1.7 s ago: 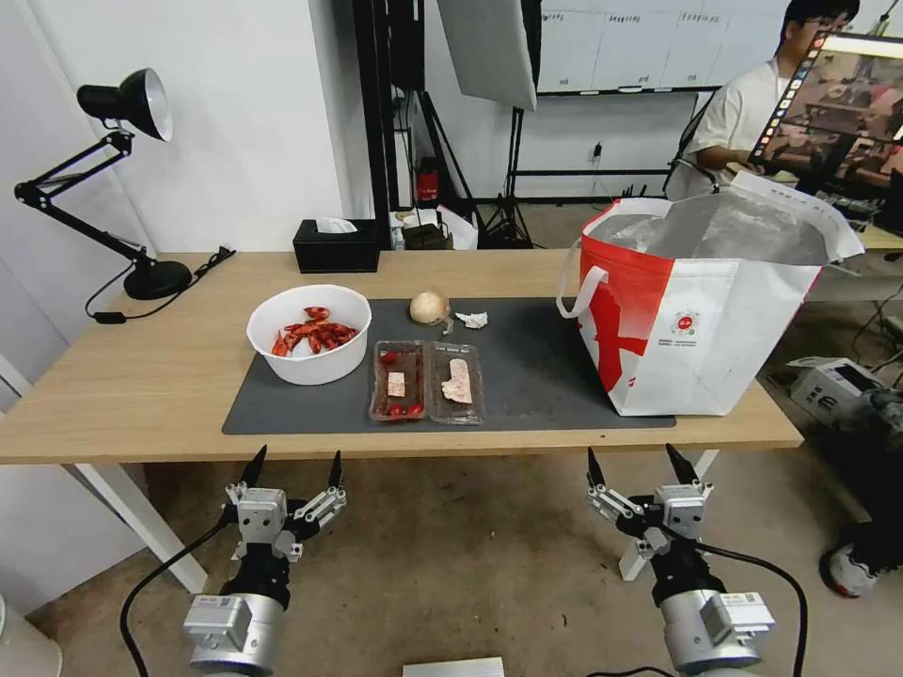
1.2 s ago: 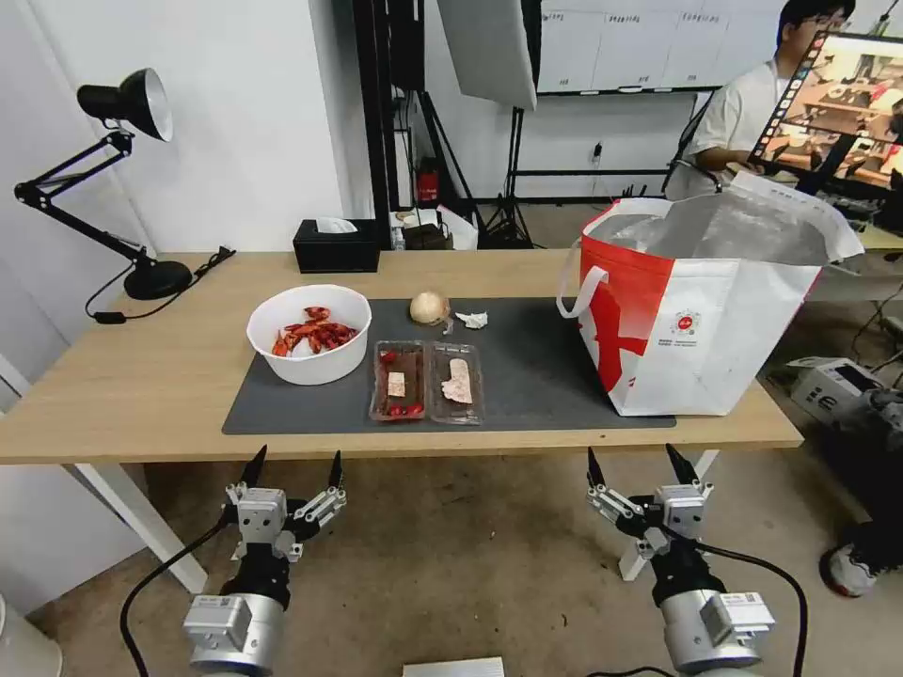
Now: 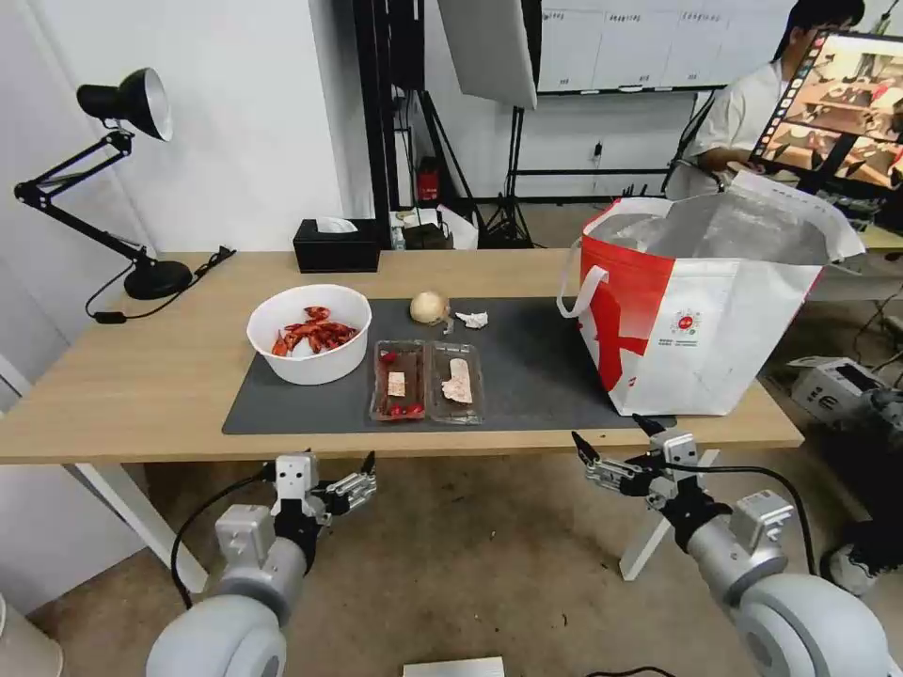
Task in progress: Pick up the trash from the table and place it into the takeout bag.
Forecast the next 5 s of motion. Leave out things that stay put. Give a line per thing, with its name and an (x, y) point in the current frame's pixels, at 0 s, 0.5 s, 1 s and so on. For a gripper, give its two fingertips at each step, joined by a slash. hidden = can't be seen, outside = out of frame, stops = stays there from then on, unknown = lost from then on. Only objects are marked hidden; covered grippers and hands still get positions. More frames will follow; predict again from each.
robot's left gripper: (304, 452)/(370, 452) (307, 451)/(374, 452) (301, 446)/(368, 446) (299, 446)/(366, 446) (293, 448)/(361, 449) (292, 452)/(359, 452) (289, 456)/(356, 456) (286, 462)/(353, 462) stops
robot's right gripper: (638, 417)/(576, 434) (631, 419)/(570, 436) (603, 414)/(552, 417) (537, 400)/(518, 366) (496, 407)/(483, 362) (485, 413)/(466, 368) (482, 422)/(453, 379) (469, 420)/(438, 377) stops

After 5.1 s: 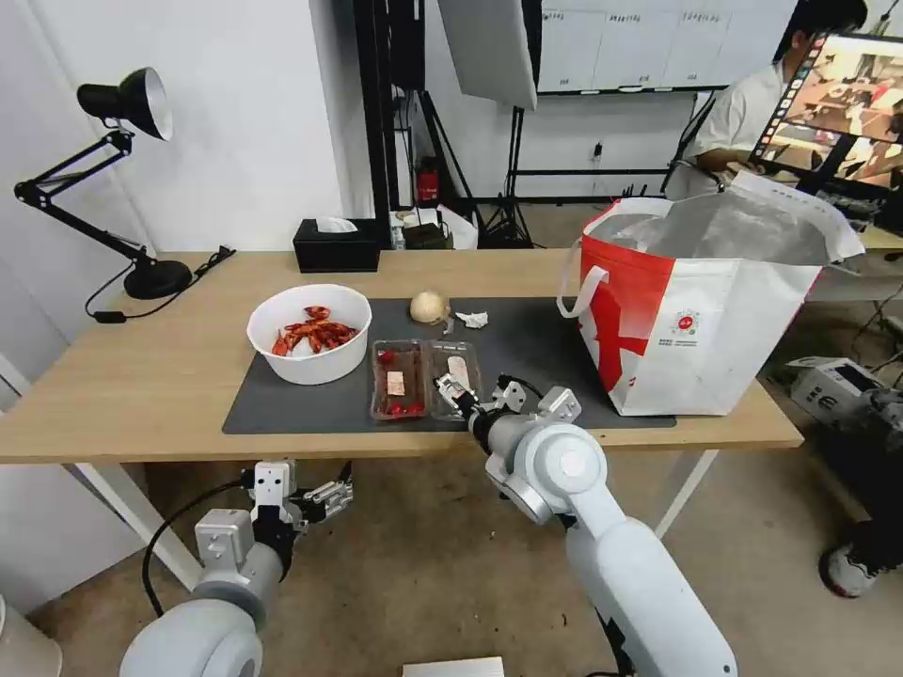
clear plastic clamshell food box: (426, 381) (426, 381) (426, 381) (426, 379) (425, 378) (425, 370) (420, 369) (415, 368) (411, 367) (403, 369) (404, 370)
robot's right gripper: (467, 425)/(435, 381) (464, 427)/(433, 383) (458, 425)/(427, 380) (456, 423)/(427, 377) (451, 418)/(424, 373) (449, 405)/(423, 361) (467, 389)/(430, 357) (471, 374)/(426, 353) (442, 366)/(394, 361) (421, 385)/(378, 369) (428, 354)/(386, 335)

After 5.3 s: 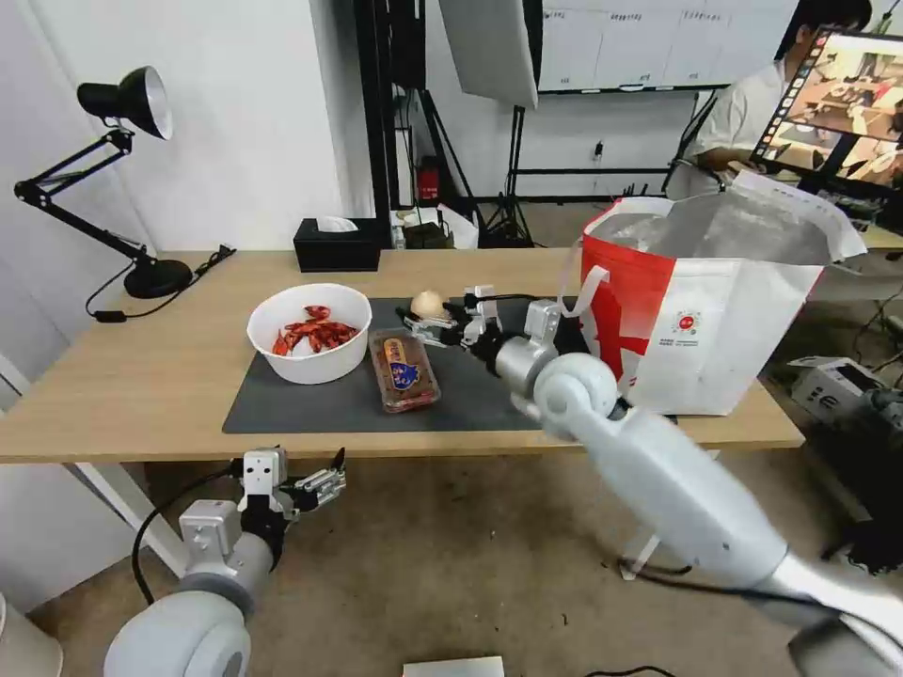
robot's left gripper: (275, 448)/(344, 449) (278, 443)/(346, 444) (280, 437)/(346, 439) (285, 431)/(350, 434) (288, 416)/(351, 418) (306, 370)/(362, 369) (332, 371)/(383, 367) (351, 384)/(400, 378) (362, 399)/(405, 380) (376, 399)/(416, 375) (388, 400)/(418, 382)
robot's right gripper: (446, 305)/(400, 316) (432, 320)/(407, 336) (405, 333)/(403, 335) (395, 339)/(395, 339) (403, 352)/(403, 352) (412, 356)/(412, 356) (418, 357)/(417, 357) (420, 362)/(420, 362) stops

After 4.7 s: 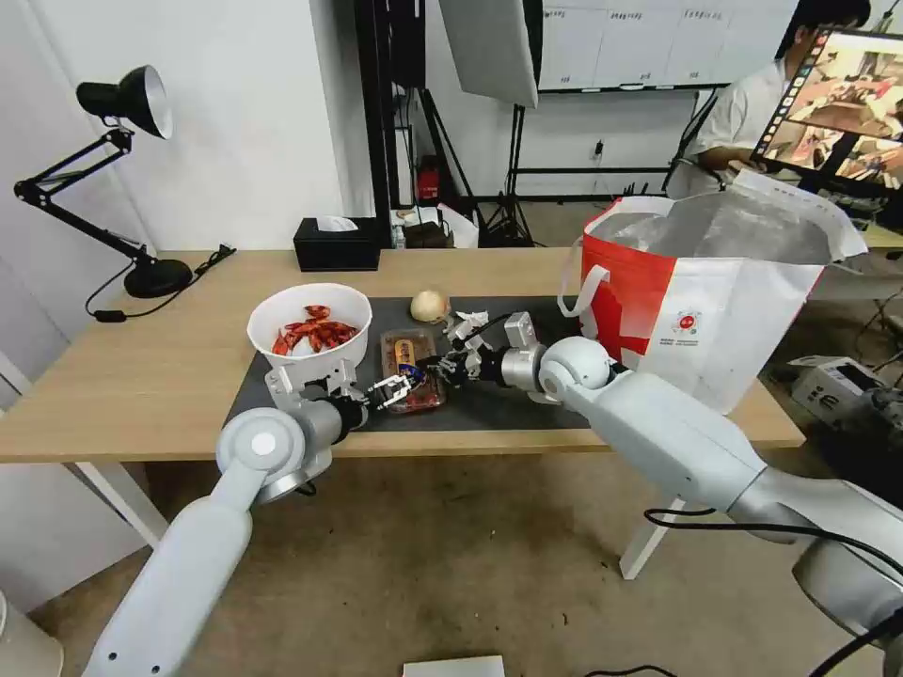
clear plastic clamshell food box: (412, 370) (413, 370) (412, 371) (411, 318) (426, 259) (503, 175) (626, 131) (703, 146) (713, 165) hidden hidden
robot's left gripper: (379, 401)/(419, 377) (395, 397)/(414, 386) (403, 391)/(403, 391) (400, 366)/(400, 366) (406, 294)/(406, 294) (474, 207)/(474, 207) (607, 160)/(608, 160) (677, 195)/(677, 195) (671, 201)/(671, 201) (671, 185)/(699, 202) (550, 198)/(607, 228)
robot's right gripper: (419, 364)/(419, 364) (419, 366)/(419, 366) (422, 365)/(422, 365) (460, 311)/(460, 311) (523, 354)/(497, 361) (574, 395)/(517, 411) (565, 445)/(508, 461) (566, 452)/(508, 469) (562, 452)/(505, 470) (561, 454)/(504, 471) (567, 444)/(509, 462)

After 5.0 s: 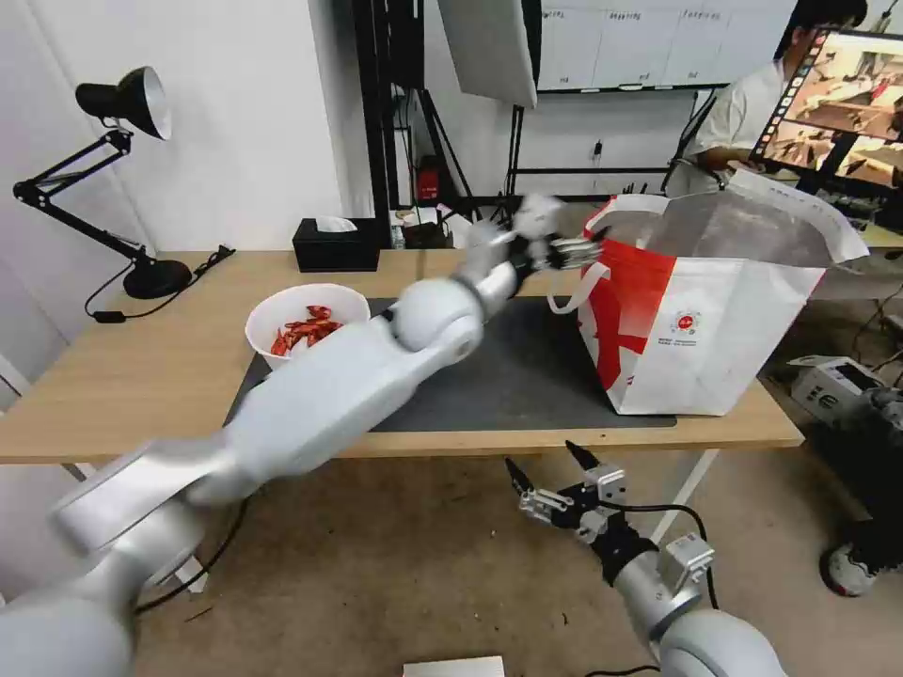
robot's left gripper: (550, 198)/(607, 228) (433, 258)/(489, 284) (354, 321)/(413, 343) (300, 406)/(362, 422) (282, 420)/(346, 433) (283, 422)/(347, 435) (275, 416)/(340, 428) stops
robot's right gripper: (567, 444)/(509, 462) (594, 419)/(532, 437) (636, 398)/(569, 411) (641, 420)/(574, 432) (630, 439)/(565, 452) (622, 438)/(558, 451) (558, 343)/(504, 365) (508, 291)/(460, 306) (500, 294)/(454, 306) (500, 305)/(454, 314) (500, 305)/(454, 313)

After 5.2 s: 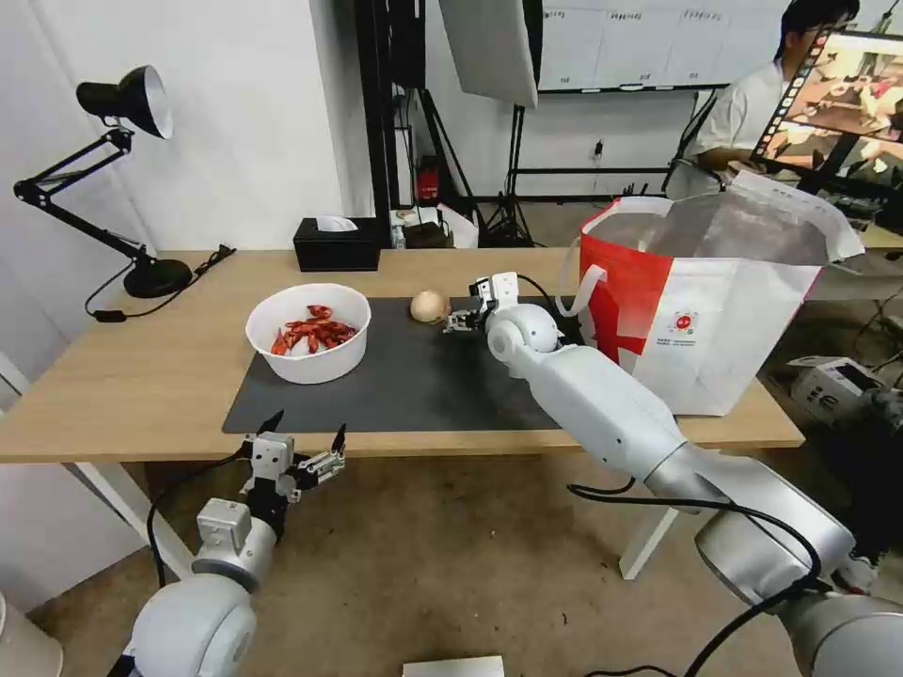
robot's right gripper: (502, 307)/(455, 314) (502, 309)/(456, 315) (492, 305)/(448, 313) (494, 303)/(450, 312) (494, 307)/(450, 317) (485, 314)/(454, 320) (481, 315)/(460, 319) (474, 315)/(473, 315) (481, 309)/(480, 309) (502, 296)/(501, 296) (537, 249)/(537, 249)

